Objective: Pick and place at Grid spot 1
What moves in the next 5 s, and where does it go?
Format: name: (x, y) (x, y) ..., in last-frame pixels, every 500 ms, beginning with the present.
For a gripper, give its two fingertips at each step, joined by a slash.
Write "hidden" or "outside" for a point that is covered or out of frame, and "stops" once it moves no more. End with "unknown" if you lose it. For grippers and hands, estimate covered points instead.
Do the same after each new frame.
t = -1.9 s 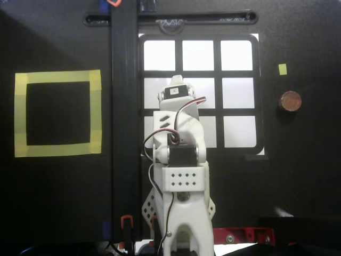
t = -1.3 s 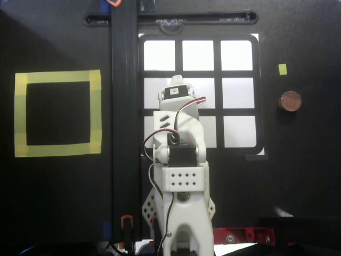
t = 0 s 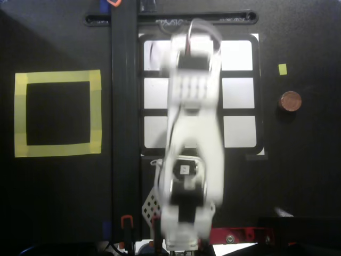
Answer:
white robot gripper: (184, 43)/(189, 45) (197, 41)/(203, 43) (245, 60)/(257, 68) (269, 79)/(295, 95) (263, 88)/(300, 107) (261, 92)/(297, 109) (275, 97)/(296, 108) (285, 95)/(301, 106) (266, 74)/(284, 85) (202, 51)/(222, 56) (172, 48)/(193, 49)

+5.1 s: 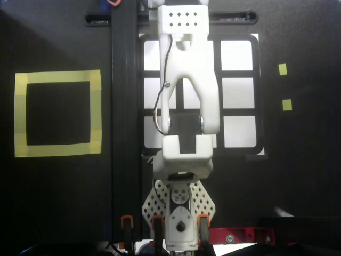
white robot gripper: (168, 48)/(189, 49) (151, 54)/(170, 53) (150, 56)/(169, 55) (153, 53)/(173, 53) (163, 46)/(185, 46) (175, 48)/(187, 49) (180, 28)/(181, 34) (179, 47)/(181, 52) (179, 65)/(180, 70) (179, 76)/(180, 81) (179, 76)/(180, 81)

